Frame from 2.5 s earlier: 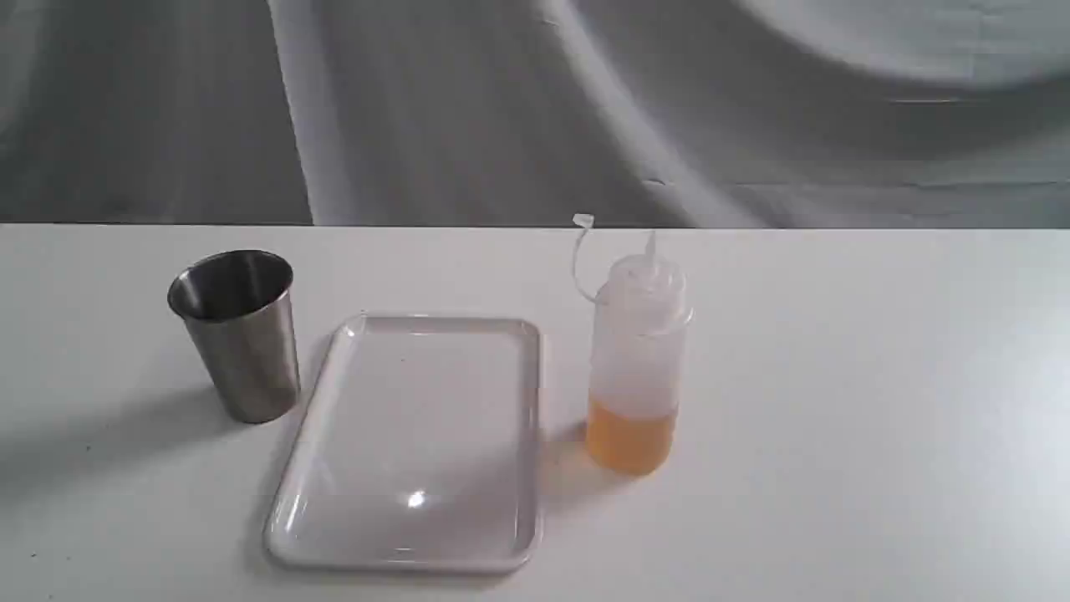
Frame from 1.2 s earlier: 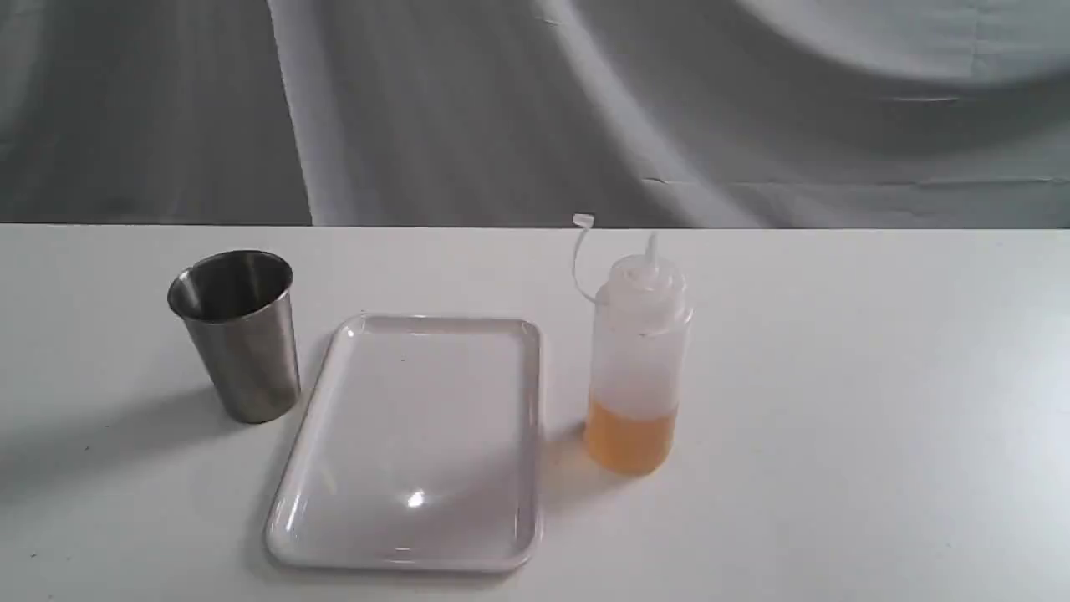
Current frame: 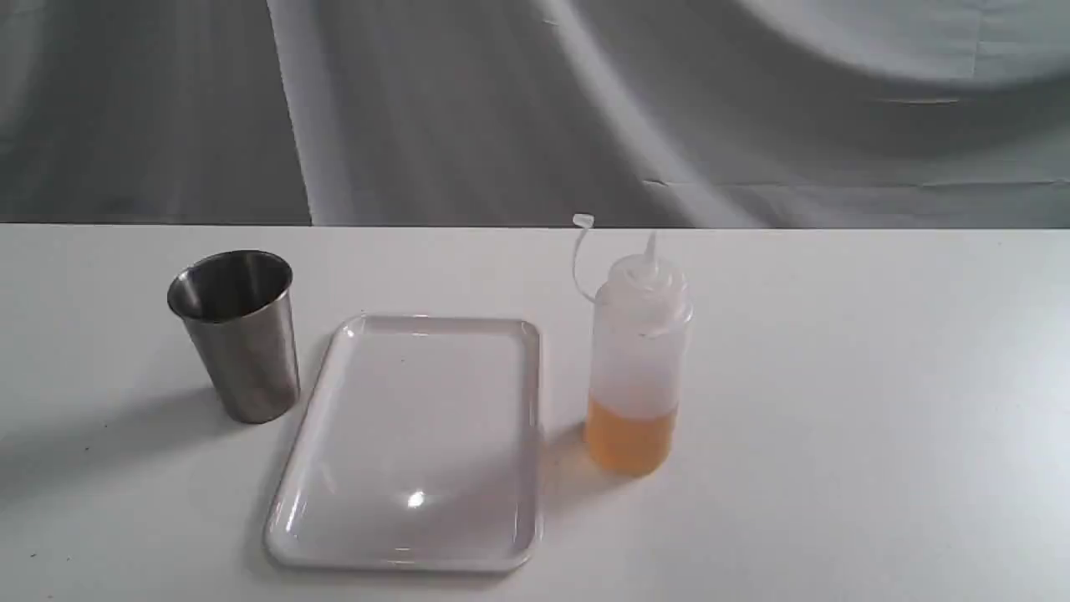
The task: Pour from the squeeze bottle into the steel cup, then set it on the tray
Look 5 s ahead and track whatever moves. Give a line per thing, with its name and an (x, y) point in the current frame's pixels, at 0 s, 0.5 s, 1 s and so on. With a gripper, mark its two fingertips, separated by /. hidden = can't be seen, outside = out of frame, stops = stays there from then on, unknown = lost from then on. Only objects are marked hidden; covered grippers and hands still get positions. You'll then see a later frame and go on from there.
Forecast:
robot's right gripper: outside (723, 216)/(723, 216) (700, 390)/(700, 390) (699, 454)/(699, 454) (691, 451)/(691, 451) (694, 447)/(695, 446) (642, 480)/(750, 425) (642, 480)/(753, 424) (615, 432)/(727, 389) (592, 413)/(701, 382) (581, 389)/(689, 365)

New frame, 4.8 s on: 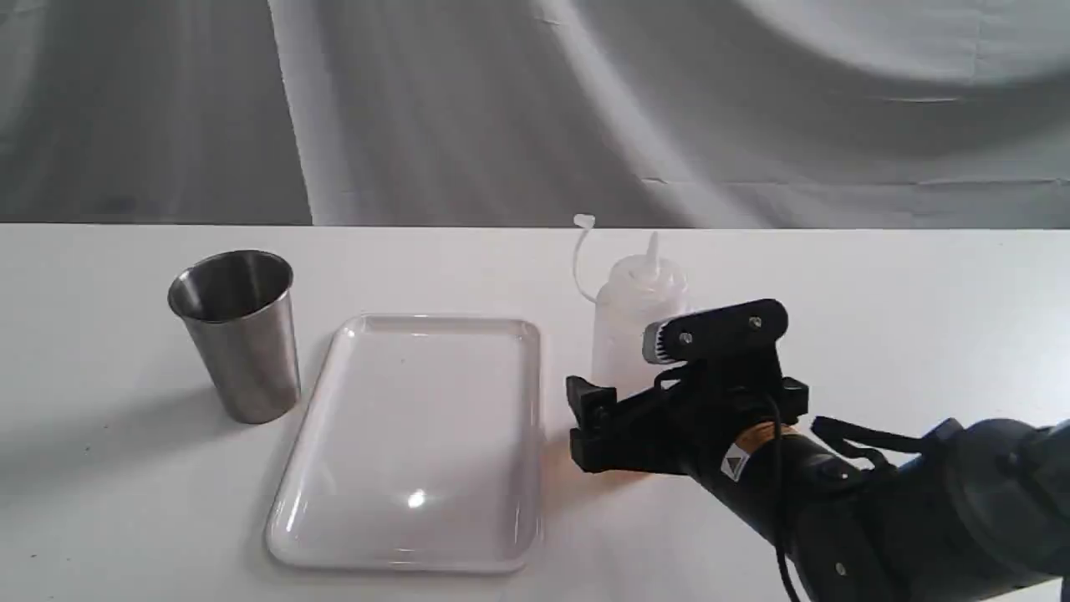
translucent squeeze bottle with amber liquid: (637, 361) (637, 361) (633, 364) (604, 302) (569, 225) (525, 109) (428, 75) (339, 108) (334, 138) (343, 152) (377, 180)
robot's right gripper: (578, 391)/(686, 364) (583, 389)/(688, 366) (599, 386)/(677, 370) (602, 379)/(680, 364) (552, 280)/(631, 255) (489, 103)/(570, 68) (394, 74)/(475, 33) (296, 142)/(371, 89) (314, 169)/(379, 109) (325, 185)/(383, 120) (382, 203)/(431, 134)

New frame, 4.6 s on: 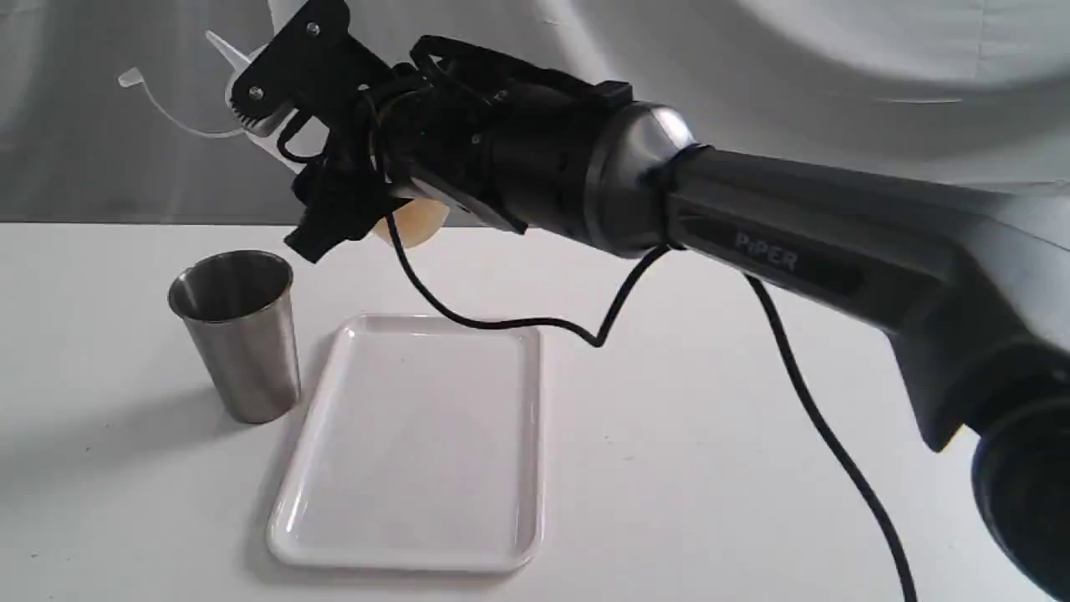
translucent squeeze bottle with amber liquid: (344, 154) (385, 186) (406, 214) (403, 182) (404, 174) (391, 162) (382, 160) (373, 157) (366, 152) stops
robot's right gripper: (328, 182)/(384, 116) (397, 214)/(445, 145) (406, 249)/(447, 179) (388, 209)/(432, 142) (397, 216)/(431, 145) (371, 196)/(398, 121) (377, 185)/(389, 109) (386, 196)/(378, 120) (380, 188)/(361, 112) stops

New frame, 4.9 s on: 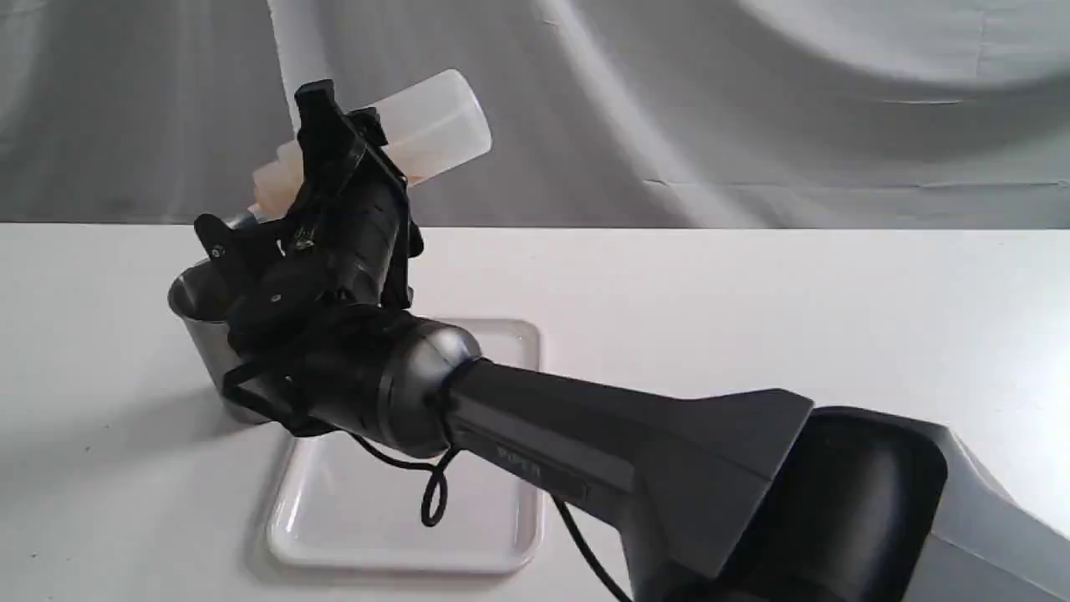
translucent squeeze bottle with amber liquid: (373, 147) (371, 143) (369, 139) (369, 140) (378, 138) (386, 137) (381, 142) (375, 136) (357, 118) (356, 106) (367, 83)
robot's right gripper: (390, 186)/(362, 112) (388, 187)/(357, 113) (391, 179)/(358, 105) (392, 179)/(359, 104) (384, 177)/(389, 101) (388, 171)/(414, 101) (369, 170)/(412, 109) (361, 166)/(431, 132) (324, 122)/(407, 98) (318, 130)/(403, 107) (341, 132)/(437, 106)

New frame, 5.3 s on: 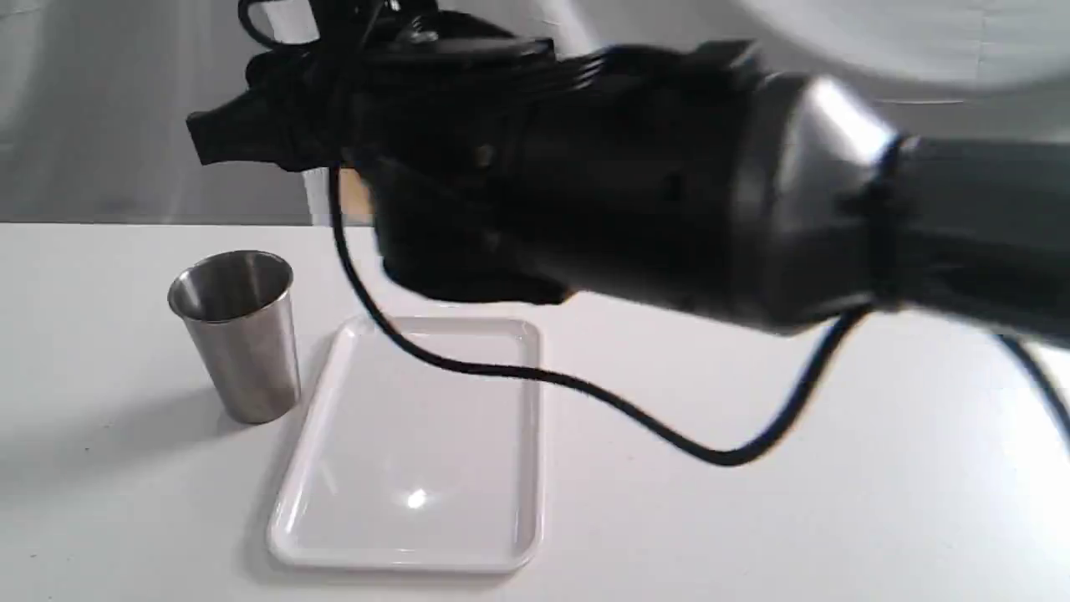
translucent squeeze bottle with amber liquid: (371, 67) (438, 33) (398, 72) (364, 166) (350, 257) (371, 307) (394, 325) (405, 334) (415, 344) (420, 350) (421, 354)
robot's right gripper: (299, 74)/(410, 50) (382, 38)/(495, 22) (368, 84)/(479, 69) (344, 167)/(437, 136) (324, 305)/(398, 263) (346, 360)/(414, 315) (379, 352)/(448, 319) (384, 364)/(452, 332) (395, 369)/(463, 339) stops

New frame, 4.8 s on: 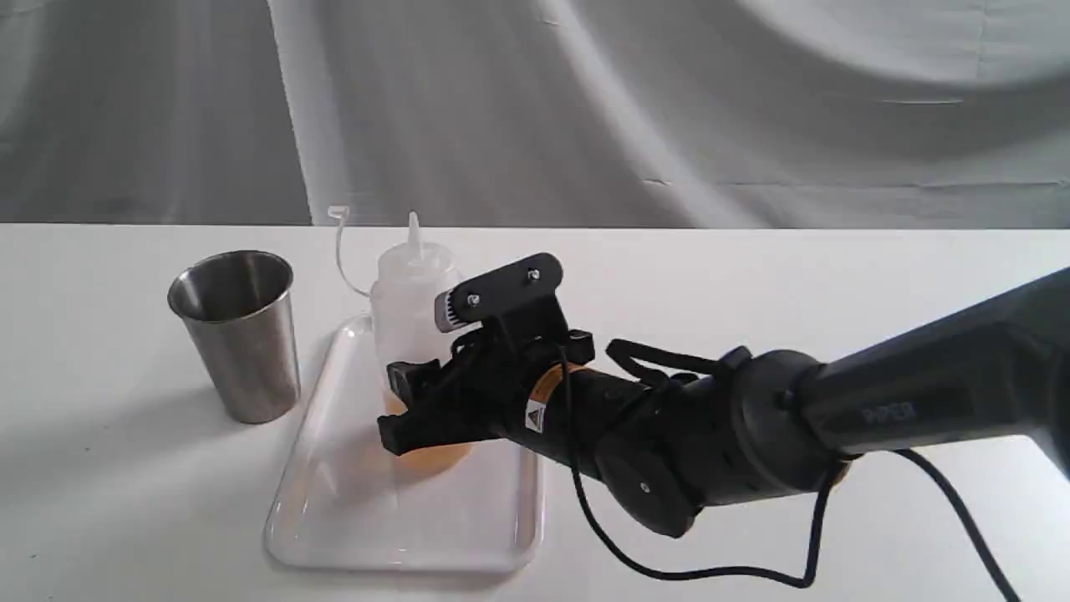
robot's right gripper: (399, 376)/(467, 347) (399, 377)/(467, 346) (377, 383)/(487, 325) (385, 295)/(510, 231) (540, 210)/(697, 139) (853, 278)/(866, 270) (903, 248)/(903, 248) (985, 195)/(985, 195) outside outside outside

